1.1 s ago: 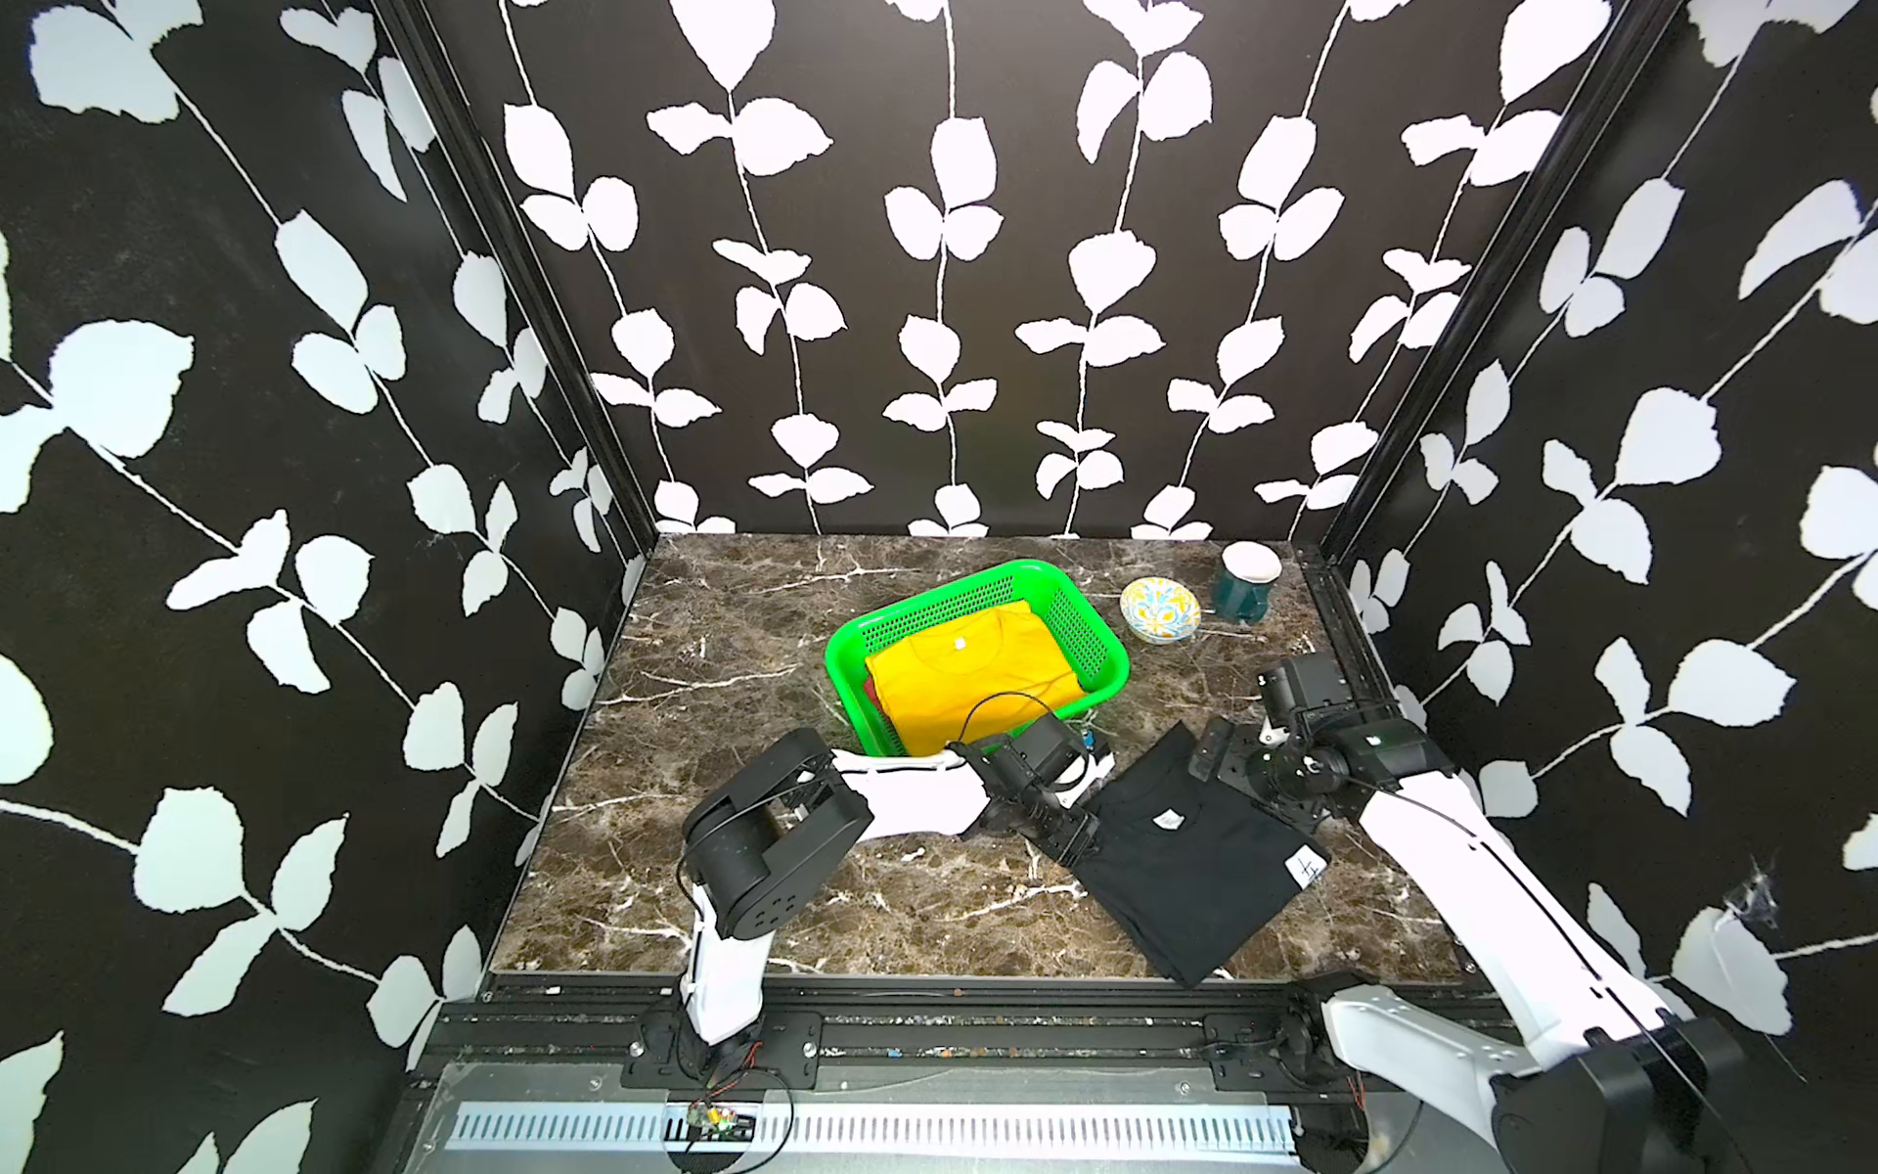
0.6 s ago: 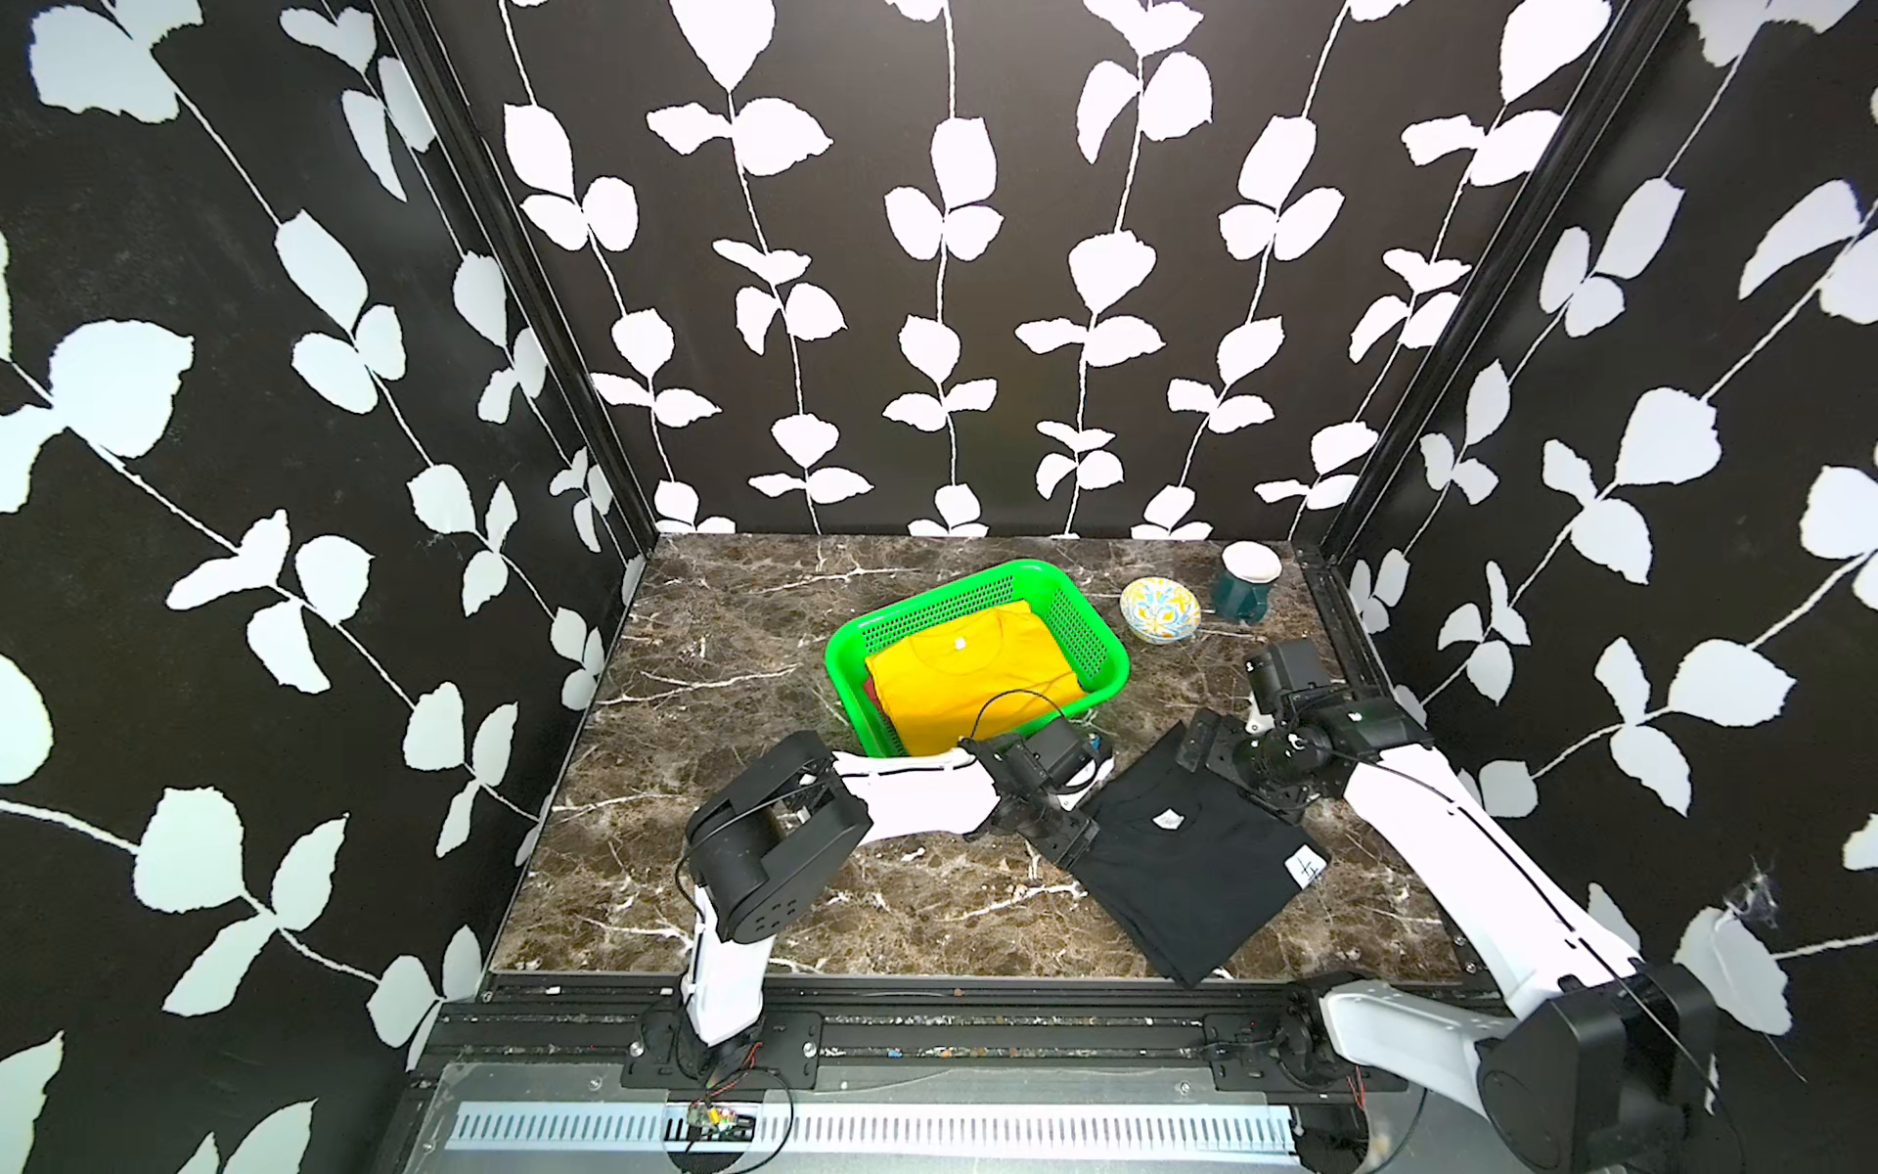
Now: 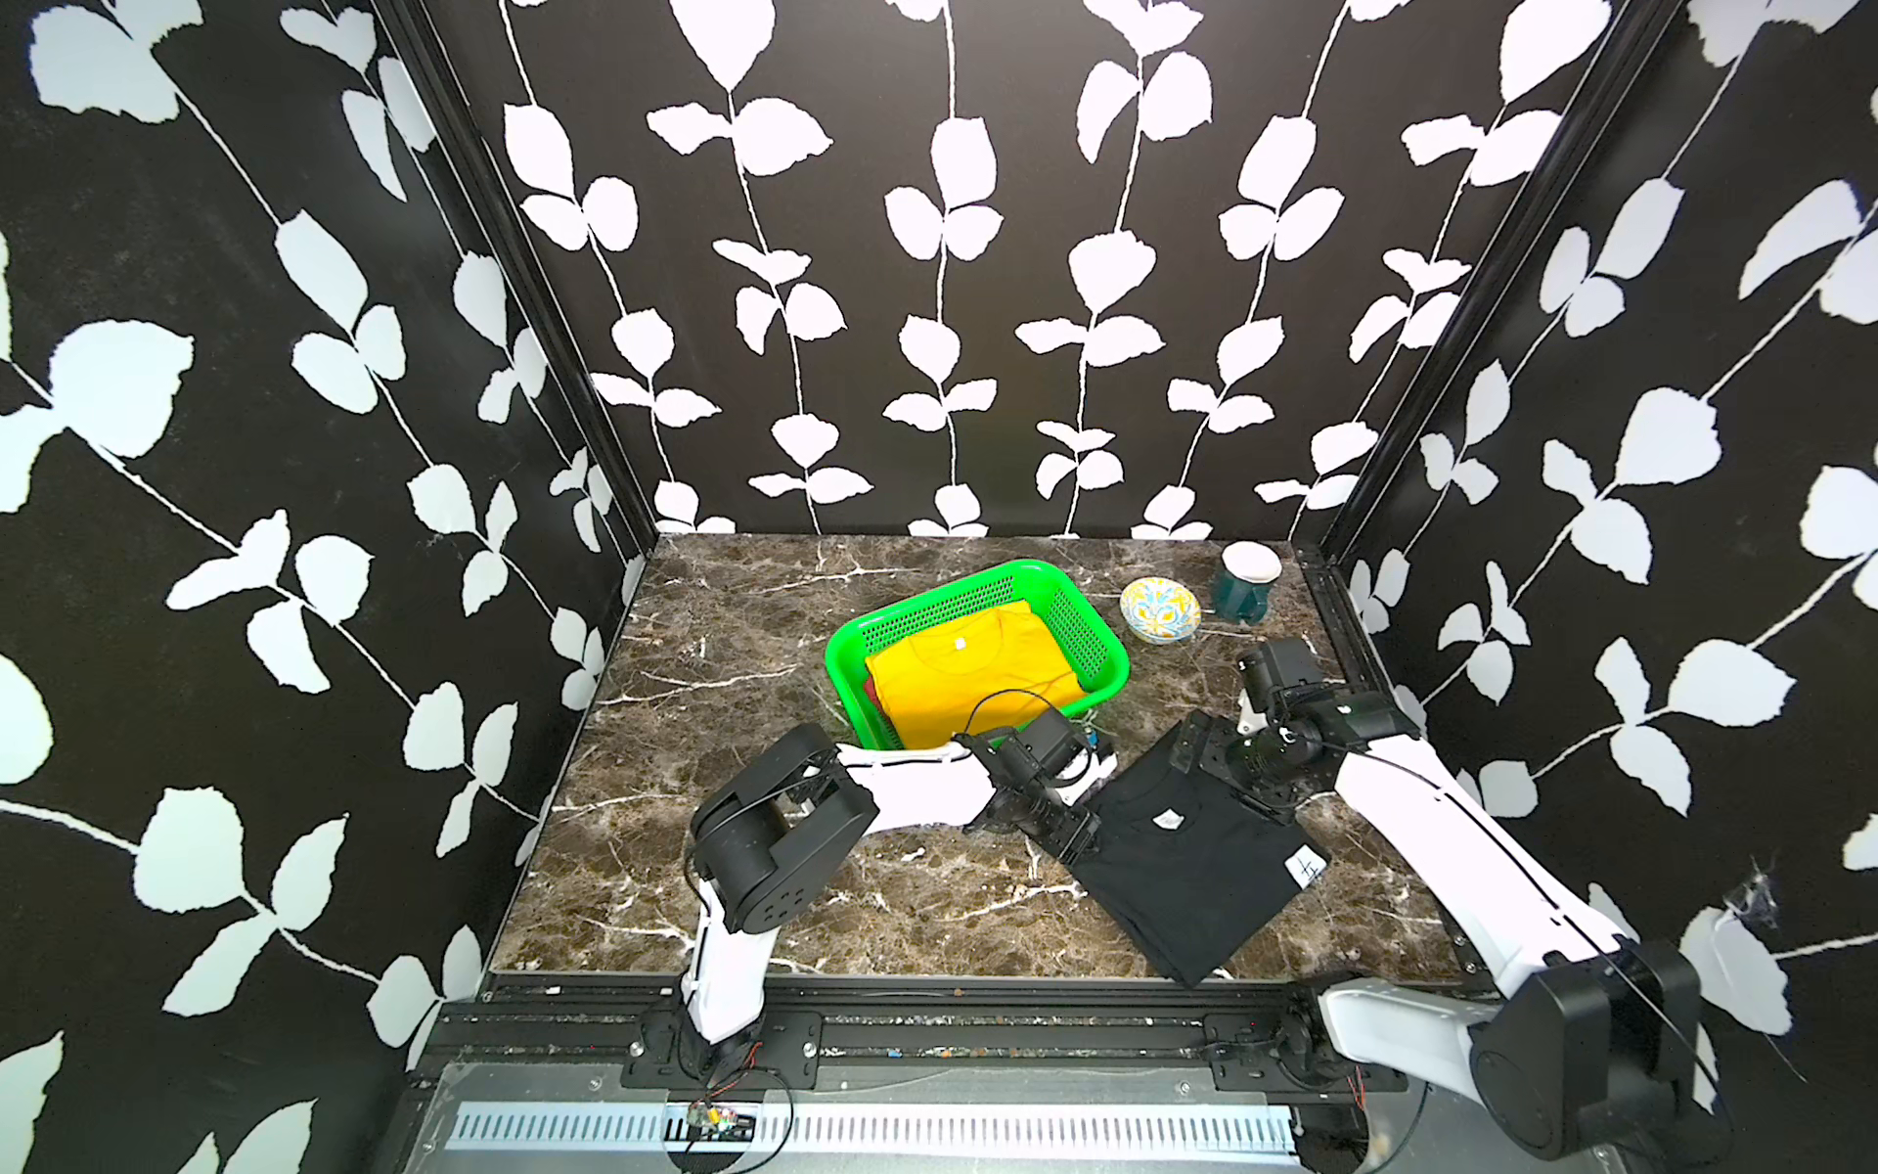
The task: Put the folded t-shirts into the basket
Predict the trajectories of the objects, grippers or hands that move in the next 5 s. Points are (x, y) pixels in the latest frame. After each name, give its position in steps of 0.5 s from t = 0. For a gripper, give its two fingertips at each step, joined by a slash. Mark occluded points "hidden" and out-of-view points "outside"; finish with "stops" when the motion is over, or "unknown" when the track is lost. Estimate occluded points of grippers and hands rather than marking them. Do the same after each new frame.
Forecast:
black folded t-shirt: (1188, 854) (1200, 866) (1203, 878) (1202, 882) (1201, 886) (1163, 858) (1104, 806) (1018, 722) (998, 710) (1005, 701) (988, 686)
robot's left gripper: (1070, 831)/(1100, 855) (1102, 866)/(1104, 868) (1130, 867)/(1130, 869) (1116, 878)/(1116, 880) (1112, 884)/(1113, 886) (1088, 870)/(1089, 873) (1018, 792)/(1019, 795) (936, 714)/(938, 716) (899, 665)/(900, 667) (901, 668)/(902, 669) (893, 654)/(894, 655)
robot's right gripper: (1169, 760)/(1238, 799) (1155, 767)/(1225, 799) (1141, 751)/(1212, 771) (1119, 766)/(1188, 782) (1152, 780)/(1183, 787) (1166, 769)/(1171, 771) (1162, 708)/(1165, 712) (1085, 632)/(1088, 636) (1045, 608)/(1047, 612) (1040, 623)/(1042, 627) (1027, 602)/(1028, 605)

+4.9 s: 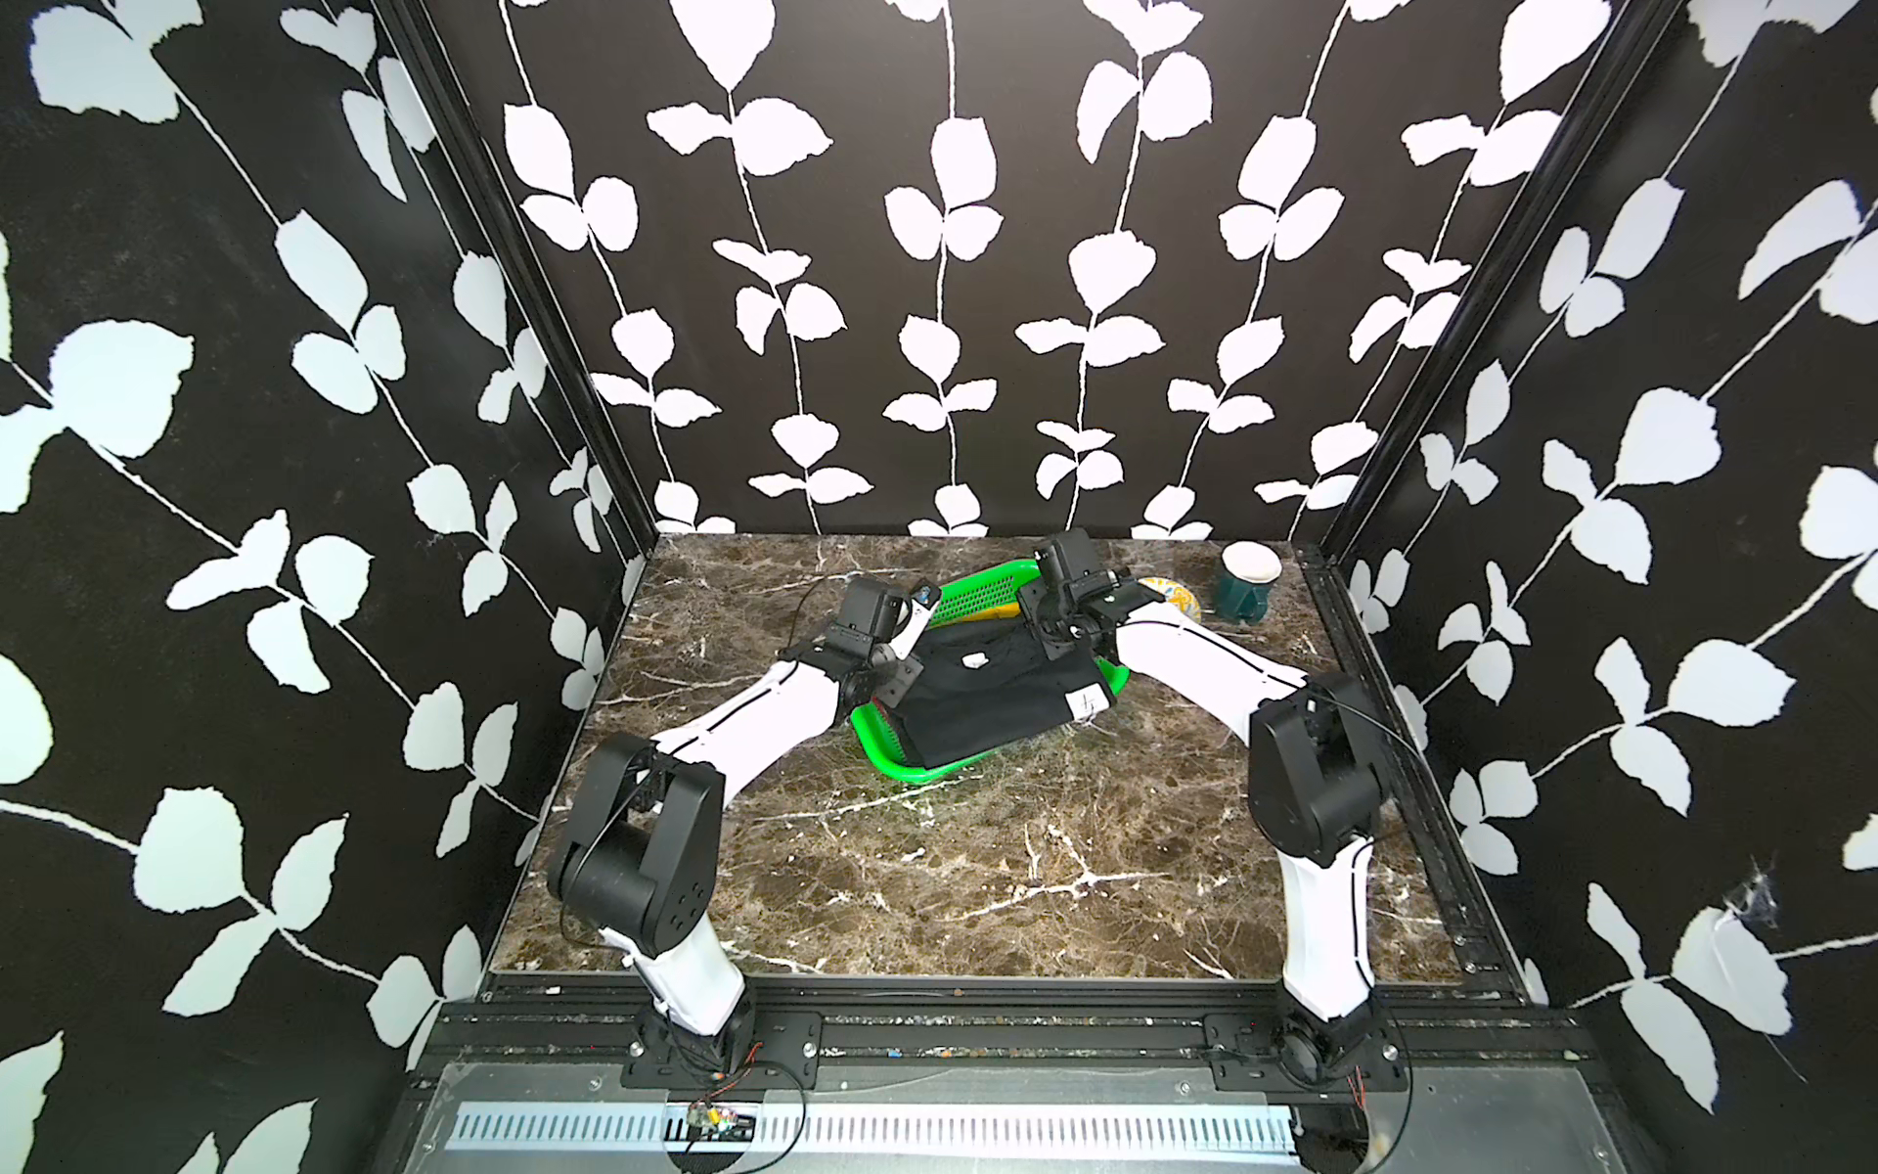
black folded t-shirt: (989, 687) (983, 681) (980, 672) (980, 672) (987, 689) (1004, 731) stops
green plastic basket: (977, 666) (977, 666) (977, 666) (978, 667) (988, 685) (1006, 725) stops
robot's left gripper: (893, 653)/(894, 655) (891, 641)/(898, 645) (877, 607)/(903, 624) (872, 649)/(901, 661) (833, 673)/(871, 683) (772, 690)/(846, 702) (734, 706)/(810, 711) (749, 694)/(819, 711) (727, 688)/(797, 694) stops
robot's right gripper: (1031, 607)/(1032, 611) (1026, 597)/(1029, 606) (1033, 588)/(1047, 618) (1035, 608)/(1063, 617) (1052, 701)/(1067, 700) (1061, 789)/(1087, 793) (1114, 692)/(1188, 684) (1204, 730)/(1285, 724) (1209, 722)/(1283, 720) (1206, 699)/(1277, 698) (1203, 702)/(1273, 701)

